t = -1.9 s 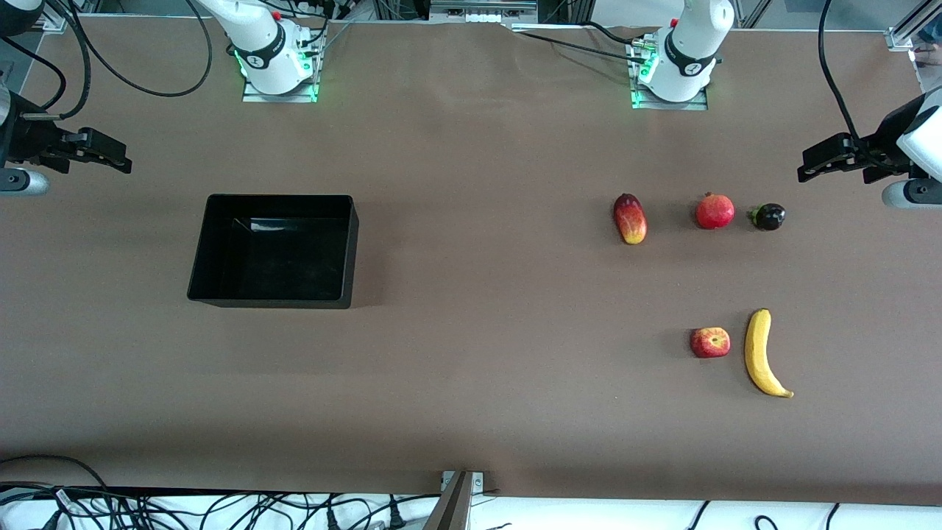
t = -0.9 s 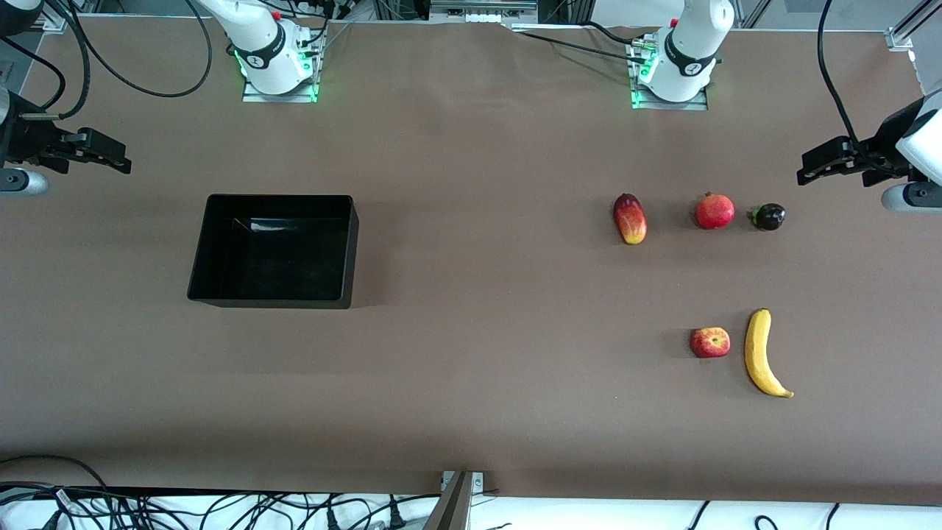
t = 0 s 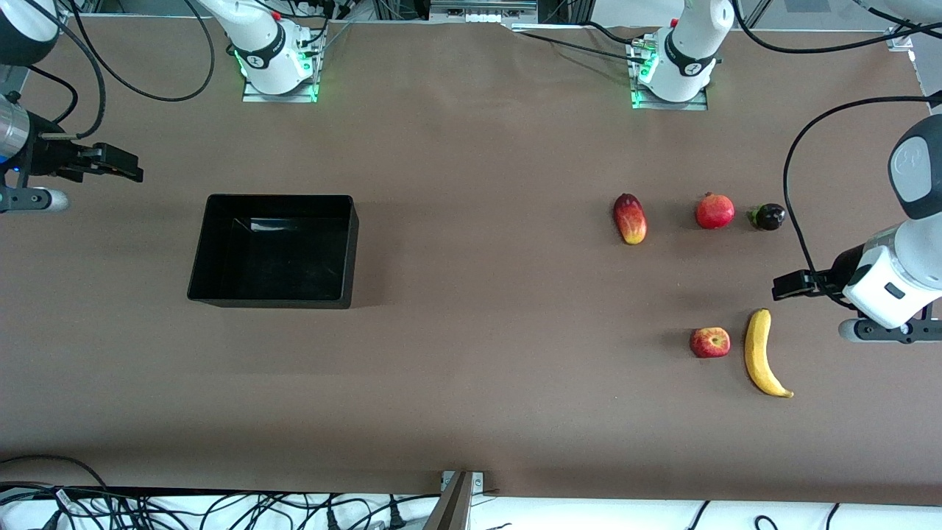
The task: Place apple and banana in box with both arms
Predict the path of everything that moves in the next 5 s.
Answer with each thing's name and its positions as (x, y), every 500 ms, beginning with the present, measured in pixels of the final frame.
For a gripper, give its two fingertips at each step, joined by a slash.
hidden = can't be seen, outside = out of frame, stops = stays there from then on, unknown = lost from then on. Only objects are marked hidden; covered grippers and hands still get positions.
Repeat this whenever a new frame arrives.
black box: (274, 250) (274, 250) (274, 251) (280, 258) (286, 264) (295, 272) (388, 277) (495, 264) (542, 258) stops
robot's left gripper: (775, 295)/(828, 295) (781, 308)/(834, 308) (770, 332)/(822, 332) (739, 361)/(787, 361) (710, 369)/(754, 368) (695, 360)/(736, 360) (691, 352)/(730, 351) (688, 348)/(727, 348) (685, 346)/(721, 346) (687, 346)/(715, 346) (685, 332)/(715, 331)
robot's right gripper: (82, 176)/(138, 176) (125, 207)/(174, 207) (166, 226)/(207, 227) (188, 227)/(213, 227) (207, 232)/(209, 232) (229, 243)/(231, 243) (306, 243)/(308, 243) (434, 225)/(436, 225) (471, 232)/(473, 232) (448, 233)/(479, 235) (308, 226)/(359, 226)

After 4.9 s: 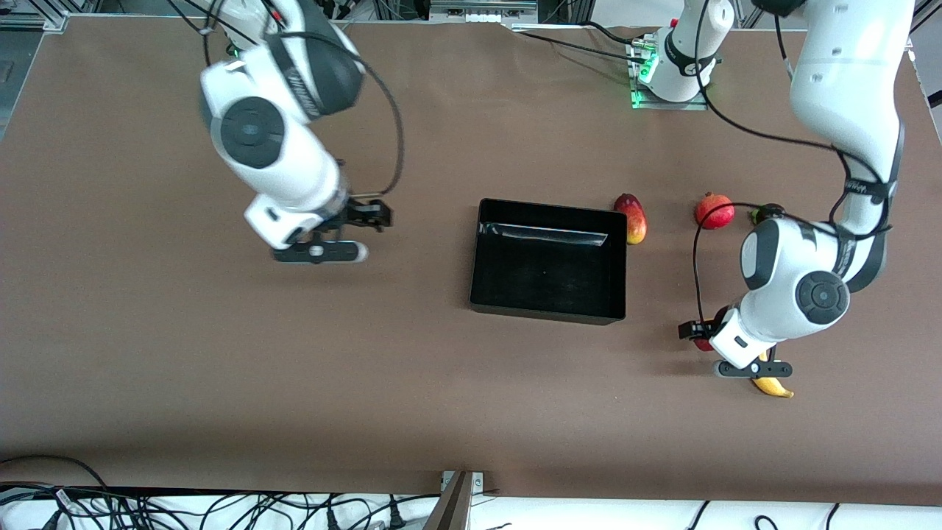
red apple: (711, 336) hidden hidden hidden hidden hidden hidden hidden hidden hidden (540, 239)
robot's left gripper: (688, 336)/(717, 335) (628, 310)/(659, 304) (569, 277)/(600, 272) (537, 256)/(566, 253) (530, 247)/(557, 245) (525, 245)/(552, 244) (521, 247)/(547, 245) (522, 248)/(548, 246) (517, 251)/(554, 248) (530, 258)/(570, 253) (614, 284)/(660, 277)
robot's right gripper: (325, 228)/(375, 228) (194, 231)/(249, 231) (118, 215)/(176, 213) (86, 210)/(144, 205) (31, 181)/(93, 179) (43, 183)/(104, 179) stops

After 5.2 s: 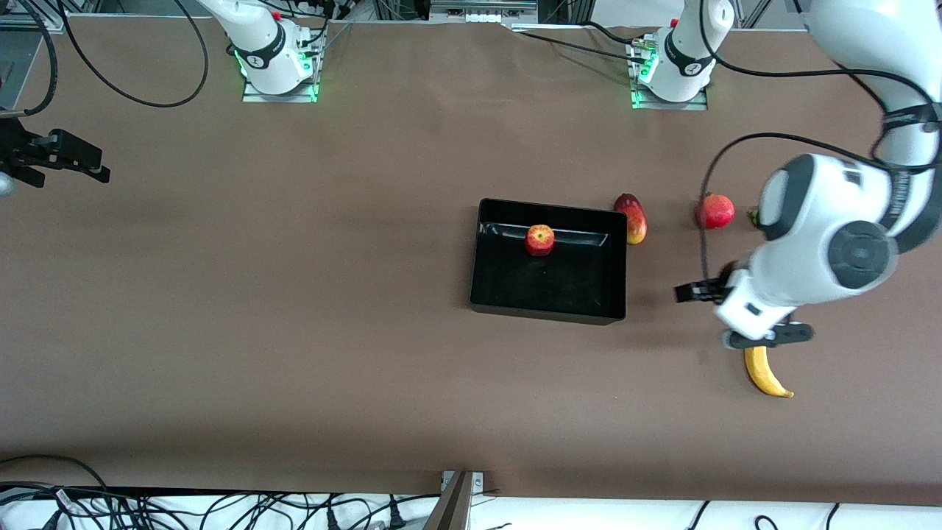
yellow banana: (762, 355) (762, 355) (762, 355) (762, 355) (762, 355) (762, 355) (760, 350) (752, 336) (717, 314) (658, 285) (598, 257)
robot's left gripper: (679, 297)/(726, 291) (757, 312)/(804, 314) (755, 341)/(801, 346) (741, 355)/(783, 362) (738, 356)/(779, 362) (739, 355)/(779, 360) (741, 353)/(779, 353) (744, 347)/(758, 347) (672, 293)/(688, 290) (581, 250)/(596, 248) (564, 248)/(579, 246)
robot's right gripper: (44, 181)/(105, 177) (45, 181)/(105, 177) (45, 181)/(105, 177) (45, 181)/(105, 177) (45, 181)/(105, 177) (45, 181)/(105, 177) (47, 177)/(107, 174) (47, 177)/(107, 173) (53, 178)/(113, 173) (57, 179)/(117, 173) (68, 180)/(128, 173)

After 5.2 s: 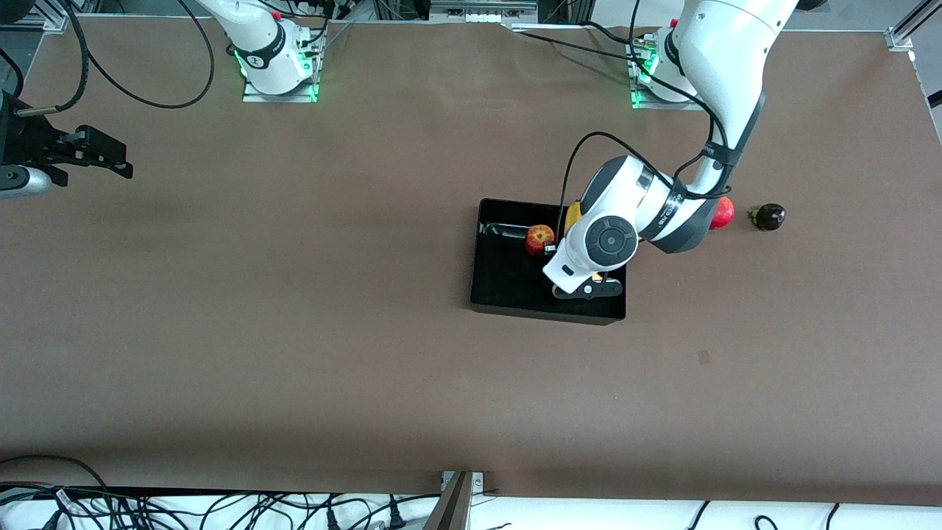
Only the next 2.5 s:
yellow banana: (578, 247) (576, 255) (574, 262) (573, 268) stops
robot's left gripper: (562, 249)/(576, 248) (560, 250)/(575, 252) (556, 262)/(569, 264) (553, 268)/(567, 270) (552, 272)/(573, 275) (557, 266)/(597, 269)

